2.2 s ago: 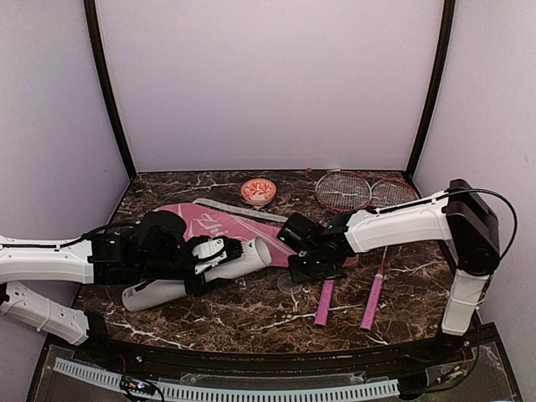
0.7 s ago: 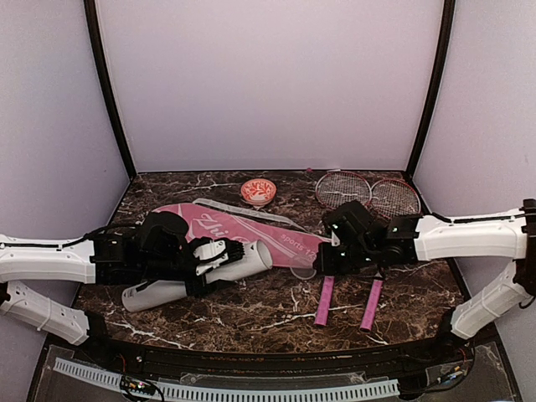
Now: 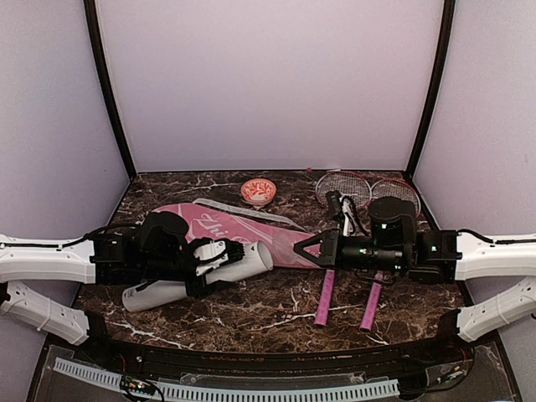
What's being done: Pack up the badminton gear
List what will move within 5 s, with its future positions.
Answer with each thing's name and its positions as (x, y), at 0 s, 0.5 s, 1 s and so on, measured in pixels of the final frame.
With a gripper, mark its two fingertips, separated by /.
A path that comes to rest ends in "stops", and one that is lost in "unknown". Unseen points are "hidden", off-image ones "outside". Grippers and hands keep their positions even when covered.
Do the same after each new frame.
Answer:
white shuttlecock tube: (197, 277) (198, 278) (198, 279) (198, 279) (198, 280) (195, 281) (192, 284) (189, 287) stops
clear plastic lid: (288, 244) (276, 254) (273, 255) (271, 257) (268, 259) (265, 261) (262, 268) (259, 274) (255, 280) (257, 275) (255, 269)
robot's left gripper: (229, 257)/(234, 285) (229, 258)/(235, 286) (230, 258)/(235, 286) (230, 258)/(235, 287) (229, 259)/(234, 288) (228, 261)/(233, 290) (227, 263)/(231, 293) (224, 268)/(227, 298) (225, 269)/(228, 298) (226, 266)/(231, 295) (228, 263)/(233, 292)
robot's right gripper: (295, 248)/(295, 248) (286, 255)/(287, 256) (281, 258)/(281, 258) (275, 261)/(275, 261) (272, 261)/(272, 261) (270, 263)/(271, 263) (269, 268)/(270, 267) (262, 276)/(262, 276) (259, 283)/(260, 283) (263, 278)/(264, 278) (263, 268)/(264, 268)

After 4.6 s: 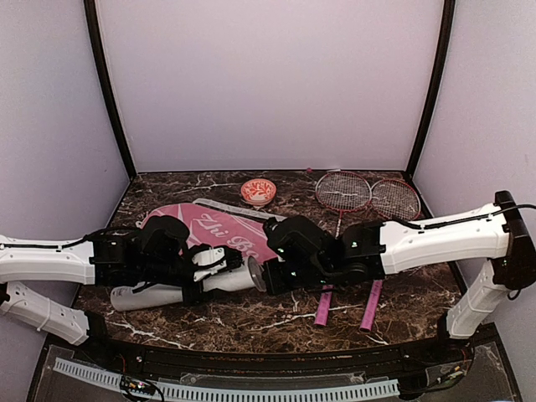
white shuttlecock tube: (186, 286) (186, 285) (184, 286) (182, 287) (181, 288) (179, 291) (178, 293) (180, 292) (181, 291) (180, 294) (178, 296)
robot's right gripper: (264, 277)/(264, 277) (263, 267)/(264, 267) (261, 268)/(261, 268) (259, 271)/(259, 270) (254, 272)/(260, 271) (251, 276)/(258, 274) (249, 277)/(256, 276) (251, 276)/(259, 275) (250, 273)/(258, 272) (246, 281)/(253, 279) (246, 283)/(252, 281)

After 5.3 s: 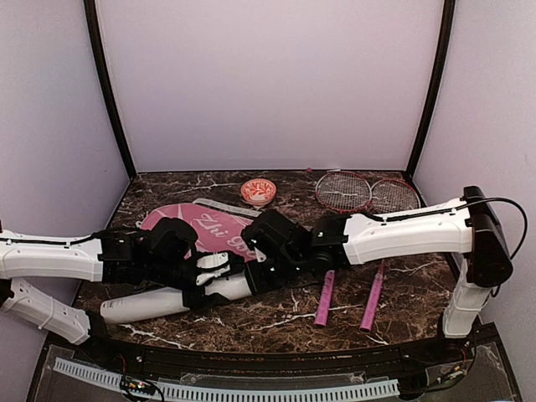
white shuttlecock tube: (177, 296) (173, 301) (173, 301) (186, 294) (188, 292) (189, 292) (189, 291) (188, 292) (186, 293) (184, 295) (178, 299)
clear plastic lid: (249, 281) (246, 283) (246, 284) (258, 275) (260, 271) (260, 271) (260, 271) (259, 271) (258, 273) (255, 276) (250, 281)
robot's left gripper: (227, 277)/(230, 303) (224, 281)/(227, 306) (224, 283)/(228, 307) (234, 274)/(238, 299) (236, 270)/(240, 295) (236, 269)/(240, 295) (236, 268)/(240, 294) (236, 268)/(240, 294) (233, 270)/(237, 296) (232, 272)/(236, 297) (226, 278)/(230, 303)
robot's right gripper: (246, 287)/(248, 286) (243, 291)/(244, 291) (244, 291)/(246, 291) (259, 273)/(266, 272) (274, 272)/(287, 272) (255, 264)/(263, 263) (256, 265)/(259, 265) (255, 265)/(255, 266) (252, 268)/(253, 269) (248, 270)/(250, 271) (239, 276)/(242, 277)

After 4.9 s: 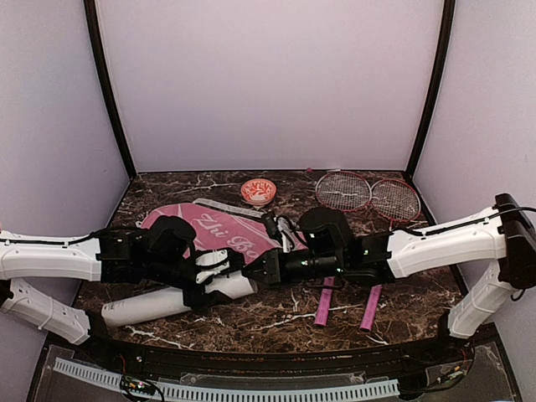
white shuttlecock tube: (179, 298) (173, 302) (170, 305) (174, 303) (186, 295) (186, 294) (183, 296) (177, 300) (171, 304) (175, 304) (186, 300)
clear plastic lid: (251, 280) (245, 286) (241, 286) (243, 283) (256, 273) (256, 271) (252, 274) (246, 279) (240, 284) (241, 283) (256, 276)
robot's left gripper: (228, 276)/(232, 301) (222, 282)/(226, 306) (217, 284)/(222, 308) (219, 283)/(224, 306) (234, 270)/(239, 295) (234, 269)/(239, 294) (234, 270)/(239, 296) (225, 281)/(230, 305) (221, 284)/(226, 308) (226, 281)/(231, 304) (236, 273)/(241, 298)
robot's right gripper: (242, 275)/(245, 275) (235, 280)/(238, 281) (228, 282)/(232, 283) (228, 279)/(234, 280) (245, 266)/(260, 268) (253, 278)/(268, 277) (239, 275)/(251, 273) (229, 287)/(241, 286) (224, 287)/(237, 288) (227, 283)/(243, 284) (244, 266)/(266, 265)

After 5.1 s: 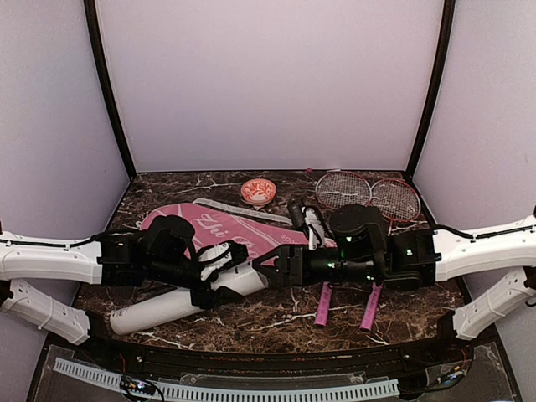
robot's right gripper: (254, 264)/(274, 263) (276, 269)/(285, 267) (267, 278)/(274, 275) (262, 281)/(264, 280) (260, 282)/(261, 282) (268, 272)/(268, 272) (283, 267)/(283, 267) (271, 272)/(271, 272) (262, 272)/(262, 272) (265, 276)/(265, 276) (263, 276)/(263, 276)

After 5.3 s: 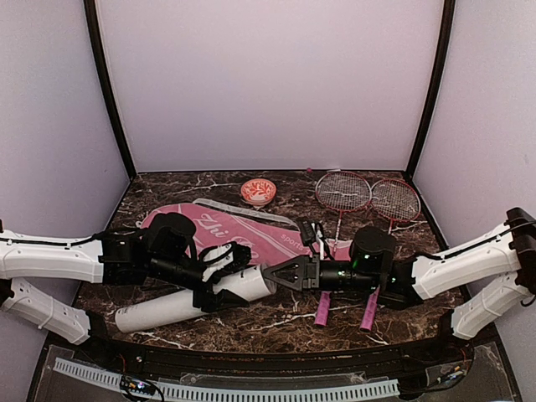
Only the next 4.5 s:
white shuttlecock tube: (196, 300) (196, 300) (196, 300) (195, 300) (194, 300) (197, 299) (200, 299) (205, 298) (209, 297) (210, 296)
clear plastic lid: (269, 279) (269, 279) (269, 279) (268, 279) (267, 280) (271, 280) (276, 281) (281, 281) (286, 280) (288, 279)
robot's left gripper: (244, 277)/(246, 302) (244, 277)/(246, 303) (244, 277)/(246, 303) (244, 277)/(246, 303) (243, 278)/(245, 304) (241, 280)/(244, 306) (245, 267)/(250, 304) (245, 263)/(256, 304) (248, 267)/(257, 310) (250, 266)/(259, 308)
robot's right gripper: (264, 276)/(264, 276) (262, 276)/(262, 276) (261, 279)/(262, 280) (261, 279)/(262, 281) (260, 281)/(260, 282) (259, 283)/(259, 283) (264, 286)/(265, 286) (273, 273)/(274, 273) (280, 269)/(280, 270) (279, 268)/(280, 268)

